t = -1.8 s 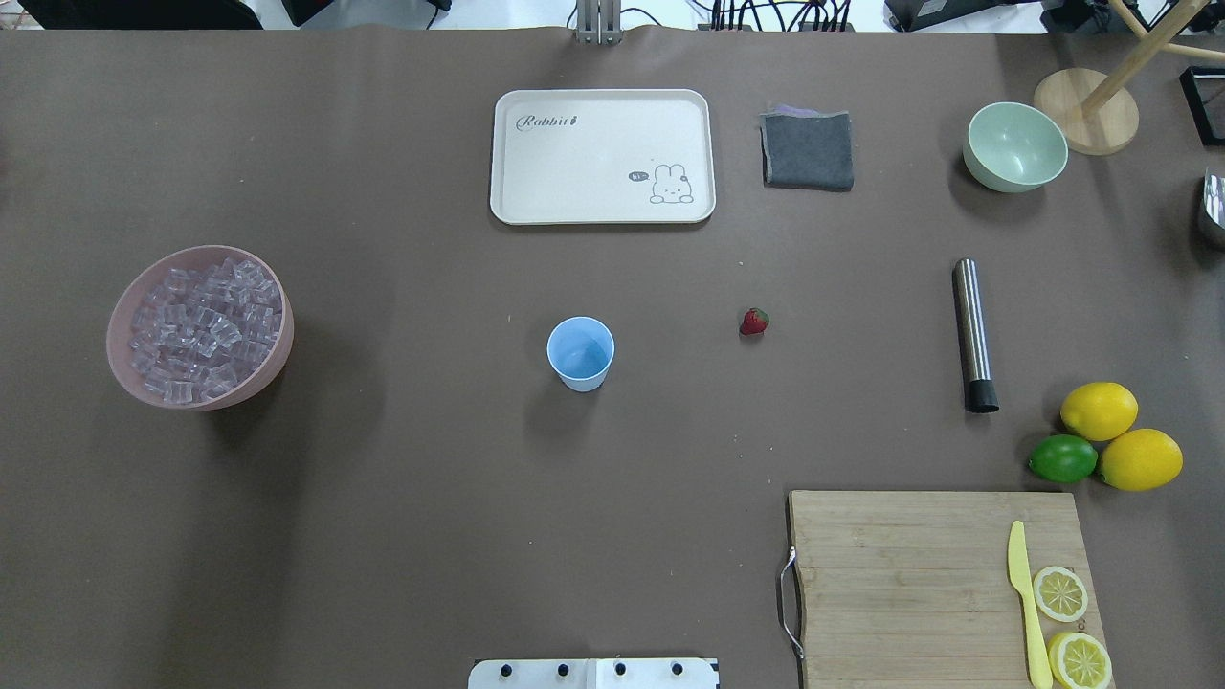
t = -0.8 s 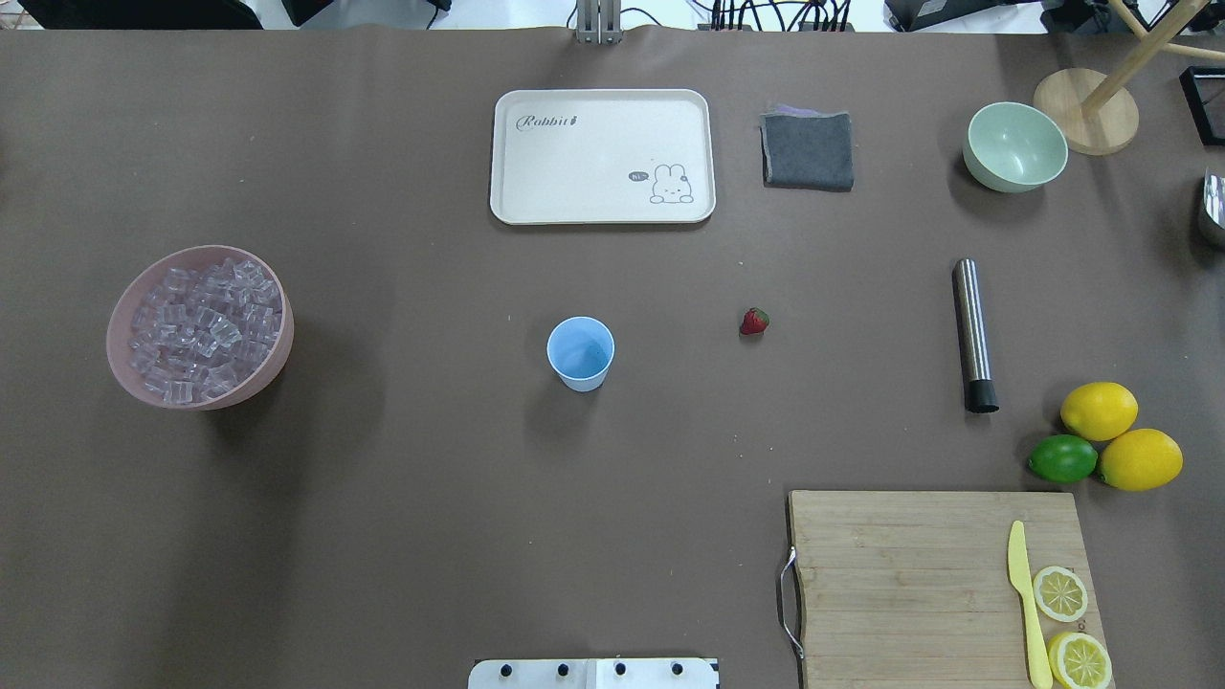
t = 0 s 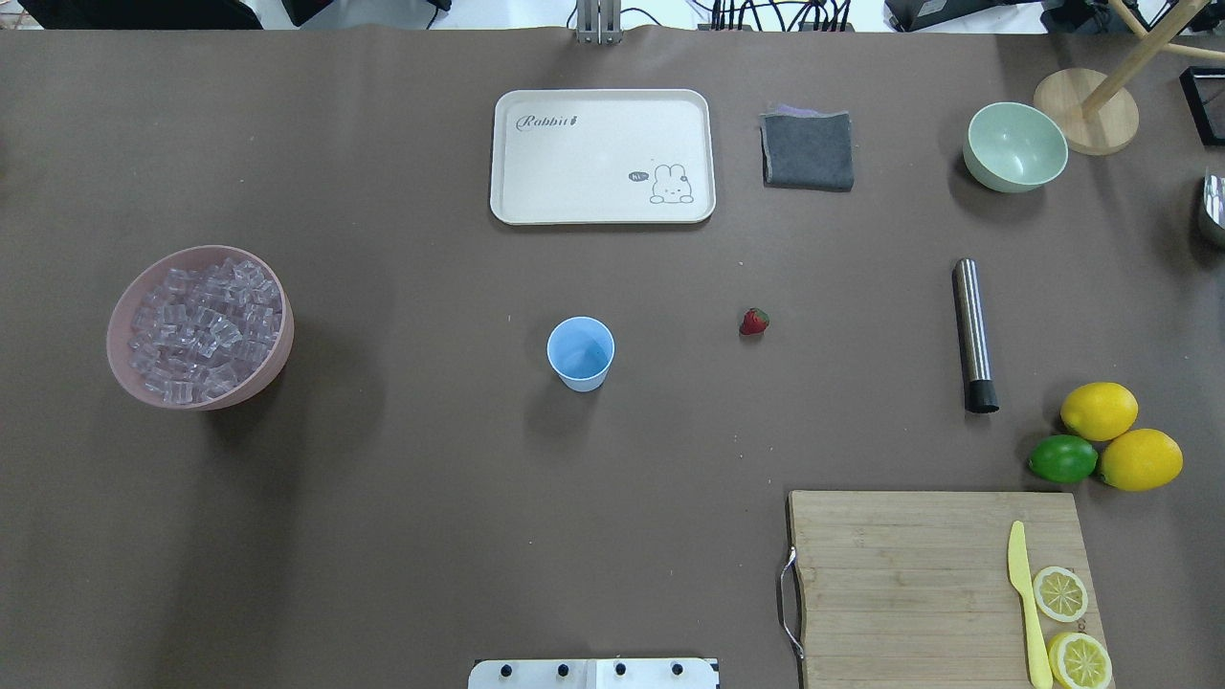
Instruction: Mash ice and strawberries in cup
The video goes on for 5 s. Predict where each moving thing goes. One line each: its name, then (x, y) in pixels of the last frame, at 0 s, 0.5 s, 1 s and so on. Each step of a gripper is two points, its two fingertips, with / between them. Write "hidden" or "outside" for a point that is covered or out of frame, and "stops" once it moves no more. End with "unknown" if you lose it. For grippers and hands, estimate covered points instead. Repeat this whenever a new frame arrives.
robot's left gripper: outside outside outside outside outside/(71, 321) (86, 348)/(162, 346) (144, 374)/(209, 377) (159, 383)/(211, 387) (154, 386)/(204, 391) stops

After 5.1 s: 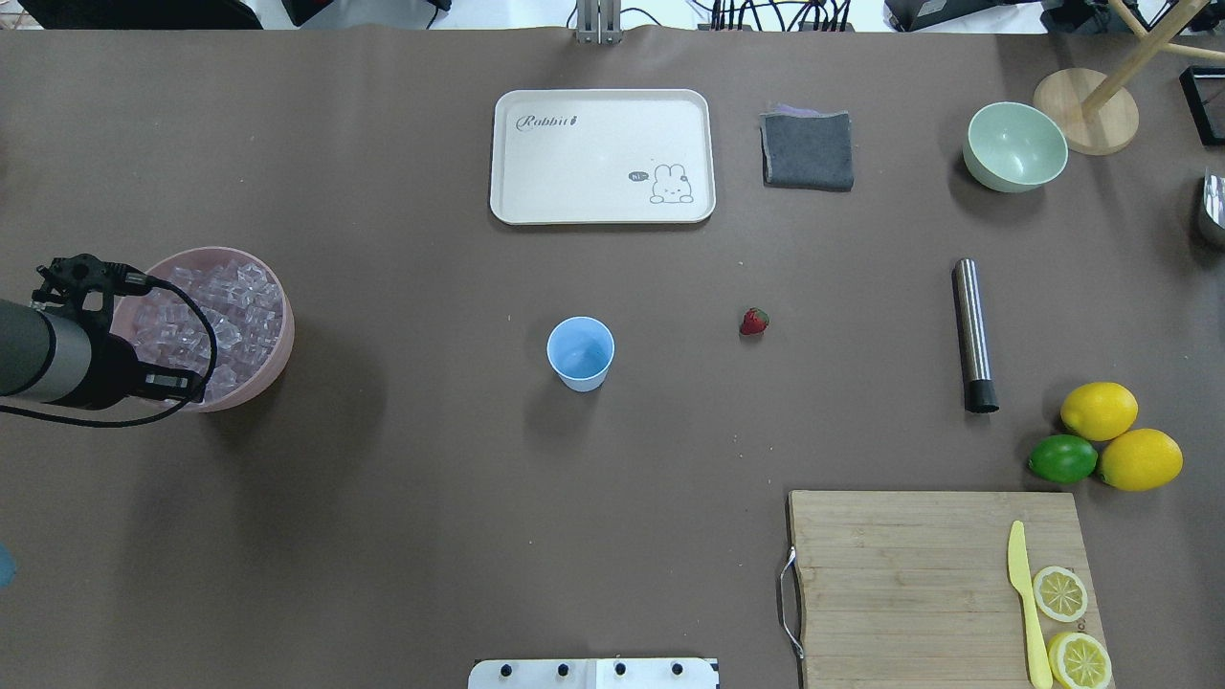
clear ice cube: hidden hidden (181, 378) (296, 340) (436, 338) (525, 363) (558, 366) (567, 364) stops
robot's left gripper: (163, 387)/(196, 391) (167, 384)/(187, 386) (173, 362)/(193, 364) (284, 307)/(304, 307) (439, 333)/(459, 331) (529, 359)/(549, 357) (552, 356)/(572, 354) (561, 343)/(581, 342) (530, 332)/(595, 327) (382, 285)/(458, 287) (215, 289)/(295, 287)

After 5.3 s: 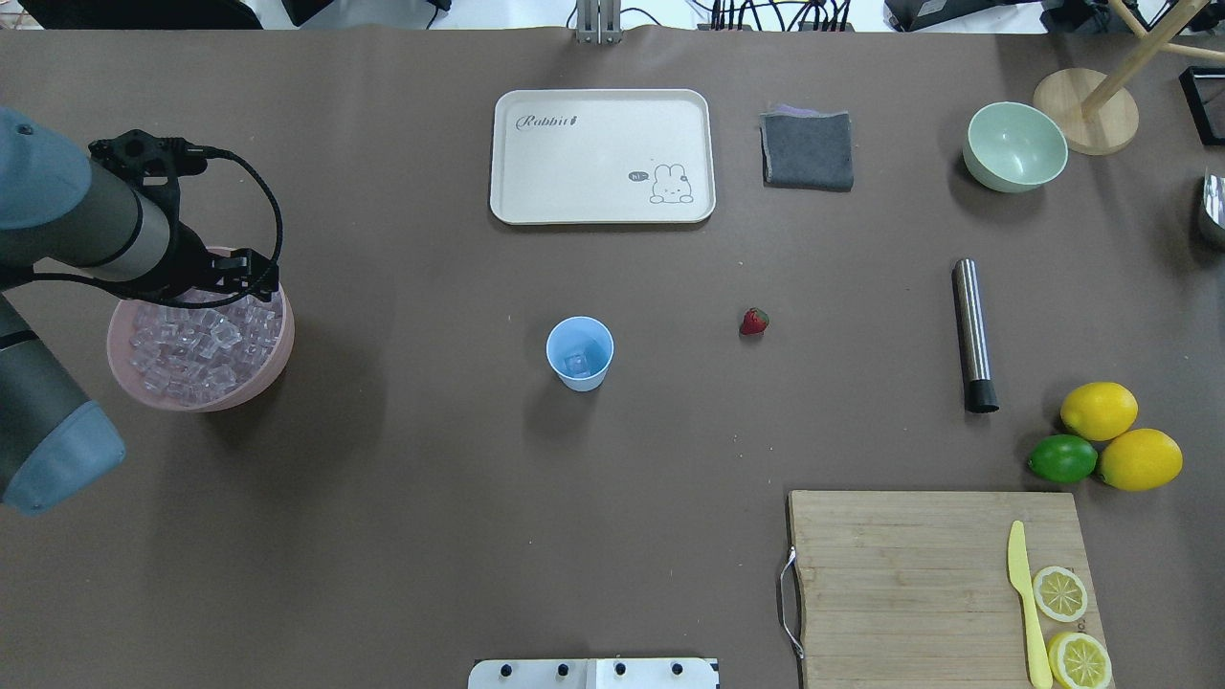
clear ice cube: (218, 379) (218, 379) (218, 379) (216, 384) (214, 389) (211, 393) (206, 396) (209, 376) (237, 327) (465, 320) (566, 329)
robot's left gripper: (181, 295)/(262, 292) (163, 317)/(245, 310) (173, 360)/(254, 348) (161, 379)/(240, 368) (175, 388)/(248, 379) (201, 393)/(241, 388) (202, 399)/(230, 395) (177, 362)/(207, 359) (267, 298)/(296, 293) (447, 309)/(476, 303) (547, 318)/(574, 312)

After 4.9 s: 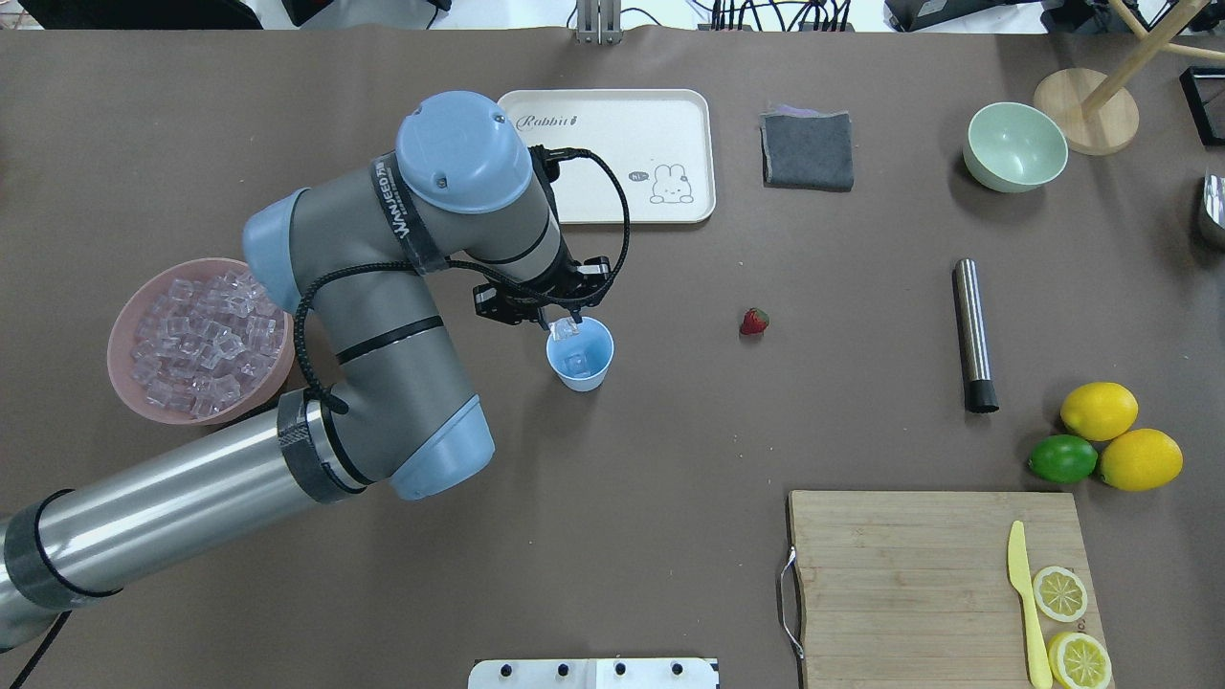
clear ice cube: (563, 329) (579, 337) (577, 345) (574, 352) stops
robot's left gripper: (542, 320)/(569, 314) (562, 328)/(588, 322) (546, 321)/(593, 312) (441, 291)/(496, 289) (320, 260)/(376, 276) (233, 243)/(283, 271) (213, 251)/(256, 282) (209, 256)/(251, 286) (212, 267)/(253, 295) (218, 281)/(256, 304) (225, 285)/(253, 303)

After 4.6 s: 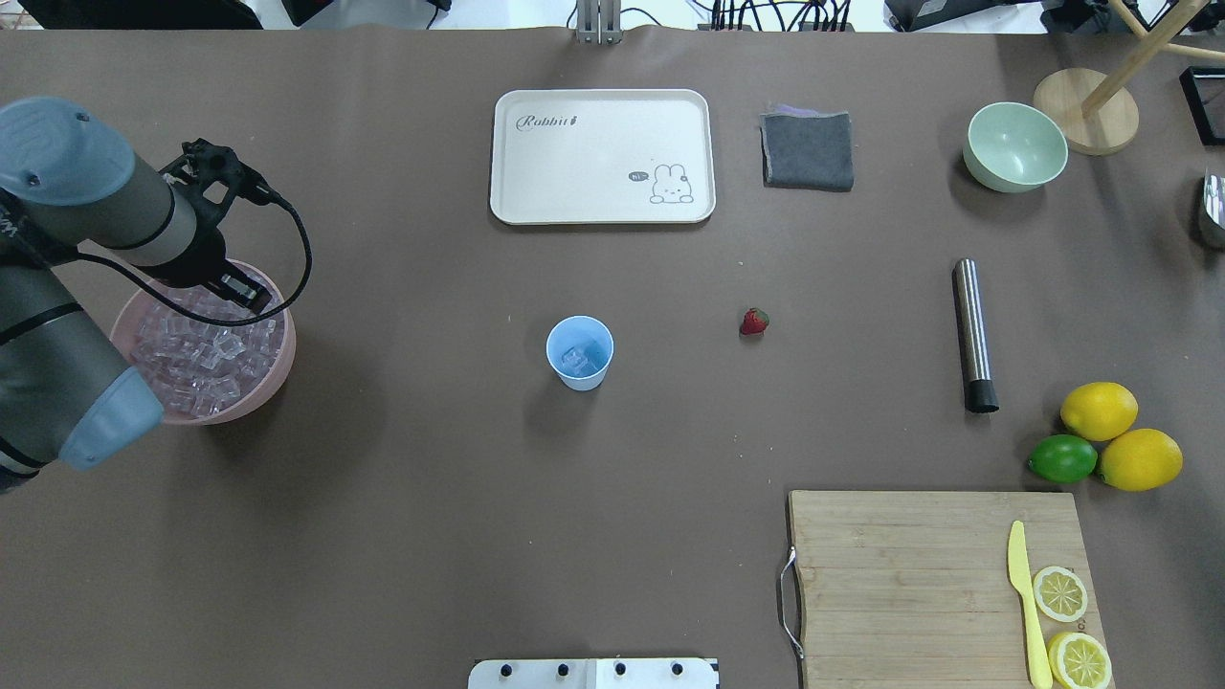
clear ice cube: (251, 310) (247, 303) (234, 283) hidden hidden hidden (578, 358) stops
robot's left gripper: (220, 282)/(255, 304) (229, 287)/(252, 301) (216, 271)/(233, 282) (249, 250)/(268, 259) (429, 328)/(451, 331) (542, 362)/(563, 364) (563, 356)/(584, 358) (529, 329)/(591, 332) (428, 315)/(506, 323) (396, 321)/(475, 331) (394, 322)/(473, 332)
robot's right gripper: outside outside outside outside (1199, 309)/outside (1096, 275)/(1151, 280) (971, 271)/(1031, 278) (826, 302)/(893, 306) (745, 317)/(812, 317) (726, 321)/(786, 318) (734, 331)/(775, 329)

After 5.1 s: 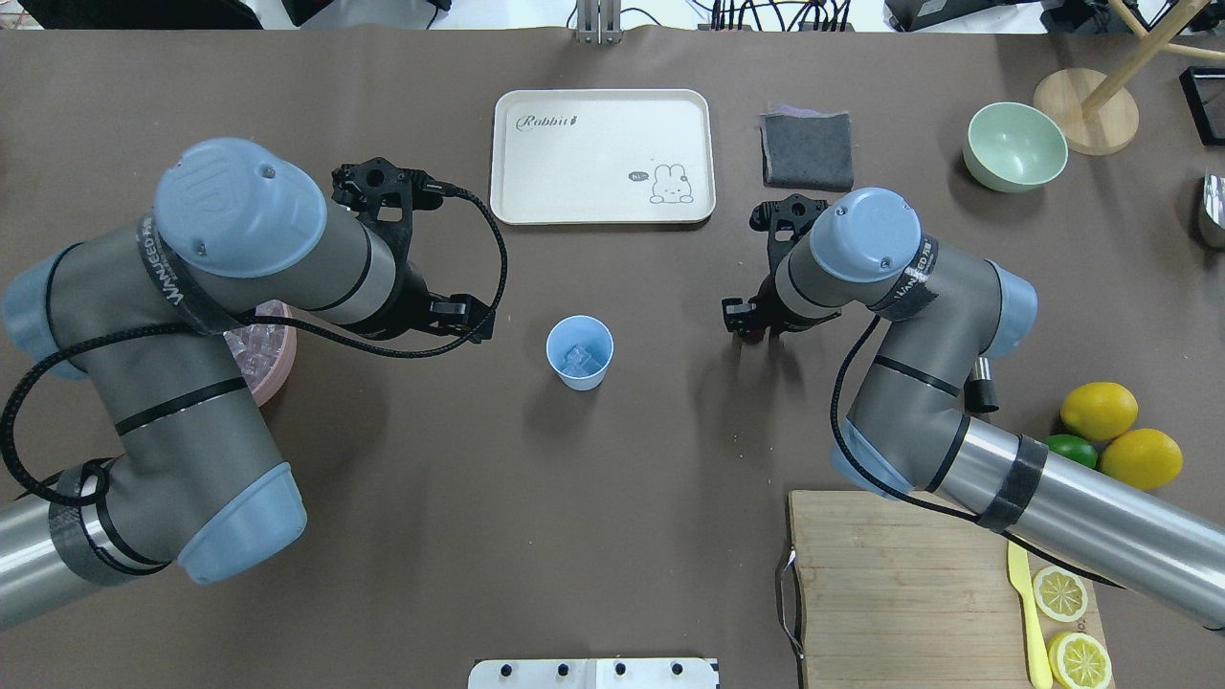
robot's left gripper: (394, 322)/(473, 332) (384, 309)/(464, 320) (319, 299)/(397, 317) (275, 294)/(353, 313) (271, 295)/(350, 314) (271, 296)/(349, 315) (259, 289)/(339, 305) (198, 274)/(282, 286) (160, 274)/(247, 284) (155, 269)/(244, 277) (150, 266)/(239, 272)
robot's right gripper: (737, 331)/(771, 329) (722, 314)/(745, 313) (649, 306)/(673, 307) (586, 343)/(611, 345) (569, 349)/(594, 350) (547, 338)/(595, 344) (563, 300)/(640, 311) (747, 259)/(821, 264) (894, 234)/(966, 239) (943, 247)/(1011, 250) (949, 267)/(1002, 270)

